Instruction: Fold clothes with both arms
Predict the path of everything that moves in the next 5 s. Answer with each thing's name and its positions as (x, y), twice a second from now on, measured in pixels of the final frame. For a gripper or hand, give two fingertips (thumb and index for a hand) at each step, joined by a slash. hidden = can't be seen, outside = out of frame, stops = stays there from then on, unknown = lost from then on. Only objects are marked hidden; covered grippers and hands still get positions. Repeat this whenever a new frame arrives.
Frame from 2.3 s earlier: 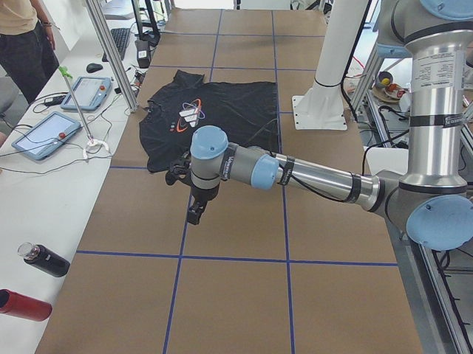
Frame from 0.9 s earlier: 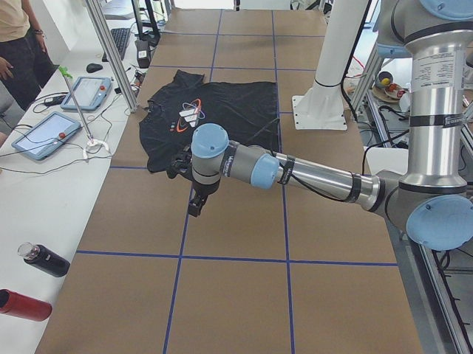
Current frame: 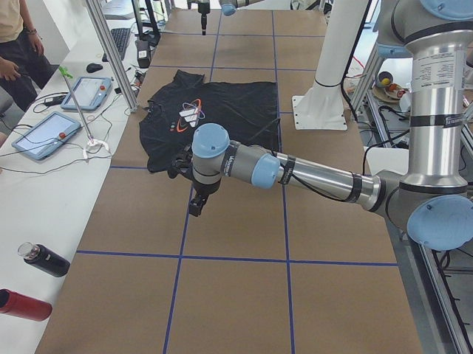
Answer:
hand on the left: (18, 69)/(19, 77) (20, 70)/(19, 78) (21, 72)/(20, 79) (22, 74)/(20, 81) (23, 80)/(23, 87) (24, 87)/(25, 92) (28, 89)/(29, 94) (34, 89)/(35, 94) (41, 86)/(42, 91) (52, 76)/(54, 81) (54, 74)/(56, 80)
hand on the right: (35, 49)/(41, 55) (33, 50)/(40, 55) (32, 50)/(39, 54) (31, 51)/(38, 55) (30, 60)/(39, 61) (30, 69)/(41, 67) (35, 72)/(45, 71) (45, 73)/(52, 73) (51, 73)/(56, 75) (50, 71)/(56, 73) (53, 69)/(56, 72)
robot's right gripper: (205, 36)/(205, 31) (190, 57)/(191, 51) (181, 69)/(183, 63) (175, 72)/(177, 66) (177, 73)/(179, 67) (179, 75)/(181, 69) (179, 72)/(179, 72) (184, 66)/(184, 66) (187, 64)/(187, 64) (183, 73)/(183, 72) (182, 86)/(182, 86)

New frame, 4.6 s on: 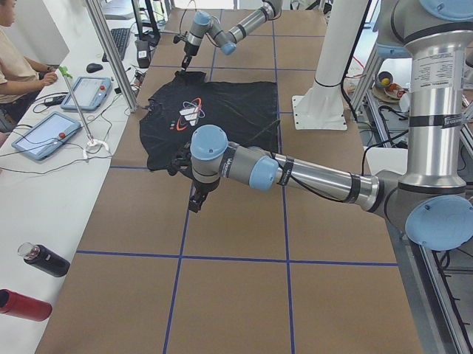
hand on the left: (54, 74)/(56, 80) (54, 74)/(56, 80) (54, 74)/(56, 80) (59, 64)/(62, 69) (65, 50)/(69, 53) (69, 53)/(73, 56) (68, 55)/(72, 58) (68, 54)/(72, 57) (68, 52)/(71, 55) (67, 50)/(71, 52) (64, 53)/(68, 56)
hand on the right: (50, 71)/(56, 72) (53, 68)/(56, 72) (57, 66)/(55, 71) (62, 58)/(62, 62) (68, 47)/(72, 51) (75, 42)/(79, 44) (74, 45)/(78, 47) (73, 46)/(77, 48) (71, 46)/(76, 46) (69, 45)/(75, 45) (61, 47)/(66, 49)
robot's left gripper: (198, 207)/(211, 185) (197, 206)/(211, 184) (197, 206)/(211, 184) (181, 193)/(194, 172) (175, 163)/(185, 144) (159, 162)/(171, 146) (147, 167)/(157, 153) (147, 170)/(155, 159) (148, 172)/(154, 163) stops
robot's right gripper: (183, 75)/(183, 75) (182, 87)/(182, 87) (181, 92)/(181, 92) (182, 94)/(185, 90) (198, 85)/(201, 80) (211, 71)/(213, 66) (217, 63)/(218, 58) stops

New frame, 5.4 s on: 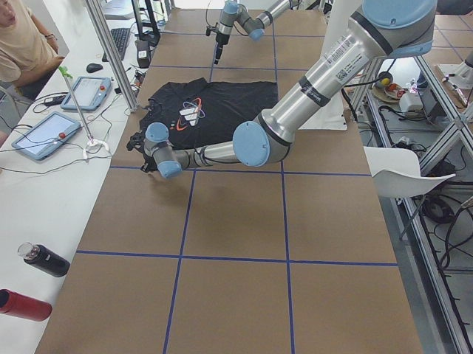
hand on the left: (61, 58)/(65, 60) (58, 61)/(62, 64) (47, 61)/(51, 65) (34, 60)/(39, 65) (26, 58)/(31, 63) outside outside outside outside outside outside
hand on the right: (53, 49)/(57, 53) (45, 55)/(48, 59) (33, 57)/(38, 60) (22, 57)/(27, 61) (15, 57)/(21, 59) outside outside outside outside outside outside
robot's left gripper: (148, 170)/(152, 163) (150, 168)/(150, 167) (152, 160)/(152, 160) (163, 137)/(163, 137) (174, 121)/(174, 121) (173, 117)/(173, 117) (173, 119)/(174, 113) (183, 120)/(188, 103) (194, 122)/(199, 104) (196, 124)/(201, 107) (197, 124)/(201, 107)
robot's right gripper: (216, 65)/(217, 59) (216, 65)/(217, 59) (216, 64)/(216, 59) (214, 62)/(215, 57) (213, 62)/(214, 56) (212, 61)/(213, 56) (209, 63)/(211, 58) (213, 69)/(220, 66) (244, 76)/(252, 72) (271, 85)/(278, 79) (273, 86)/(279, 80)

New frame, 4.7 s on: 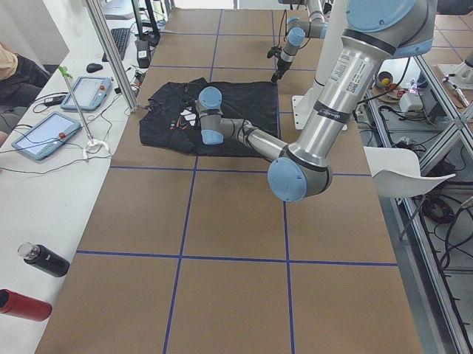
hand on the left: outside outside outside outside outside outside outside (33, 74)/(36, 80) (33, 81)/(36, 86) (37, 82)/(41, 86) (42, 83)/(45, 87)
hand on the right: outside outside outside outside outside outside outside (31, 69)/(44, 70) (25, 60)/(36, 60) (42, 66)/(50, 67) (55, 69)/(61, 71)
robot's left gripper: (197, 124)/(201, 107) (197, 125)/(201, 107) (197, 126)/(201, 109) (200, 128)/(203, 110) (228, 133)/(226, 115) (261, 137)/(256, 121) (283, 148)/(276, 134) (286, 152)/(280, 140) (285, 152)/(280, 144) (285, 152)/(281, 145) (282, 150)/(280, 148)
robot's right gripper: (273, 86)/(279, 79) (273, 87)/(279, 81) (274, 86)/(277, 83) (275, 82)/(275, 82) (276, 76)/(276, 76) stops

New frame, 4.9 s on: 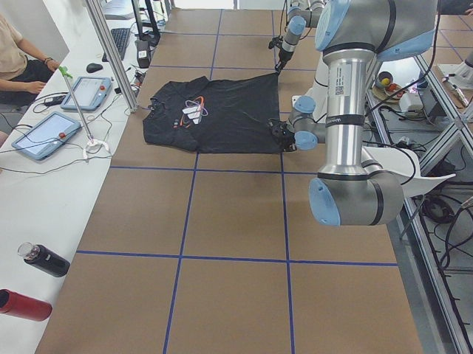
black printed T-shirt: (214, 116) (214, 115) (214, 114) (213, 113) (210, 112) (200, 113) (197, 113) (193, 114) (191, 113) stops
hand on the right: (54, 70)/(60, 72) (59, 65)/(62, 69) (61, 63)/(64, 67) stops
robot's left gripper: (283, 151)/(281, 147) (281, 145)/(280, 145) (282, 136)/(282, 136) (284, 125)/(283, 125) (262, 118)/(262, 118) (228, 121)/(228, 121) (200, 127)/(200, 127) (186, 130)/(186, 130) (173, 137)/(173, 137) (167, 140)/(167, 140) (156, 132)/(156, 132)
robot's right gripper: (277, 75)/(278, 75) (277, 75)/(278, 75) (279, 72)/(279, 72) (280, 64)/(280, 64) (264, 58)/(264, 58) (234, 58)/(234, 58) (214, 57)/(215, 57) (200, 58)/(201, 58) (191, 65)/(191, 65) (188, 69)/(189, 68) (187, 68)/(188, 68)

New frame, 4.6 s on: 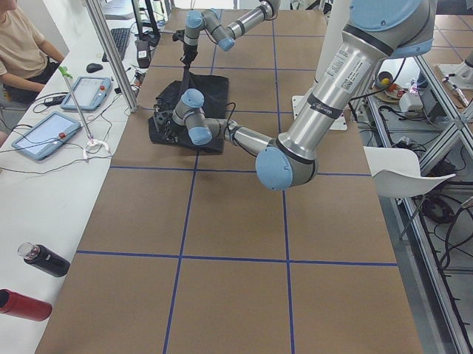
robot's left gripper: (166, 139)/(166, 139) (155, 132)/(155, 131) (152, 133)/(152, 132) (150, 137)/(150, 137) (151, 142)/(150, 141) (152, 145)/(151, 142) (153, 147)/(151, 141) (154, 149)/(152, 142) stops
robot's right gripper: (188, 69)/(188, 68) (187, 68)/(188, 68) (188, 68)/(188, 68) (187, 69)/(188, 69) (185, 72)/(185, 71) (180, 74)/(183, 71) (197, 73)/(203, 70) (215, 78)/(221, 74) (221, 83)/(226, 79) (223, 85)/(228, 82) (226, 84)/(226, 84)

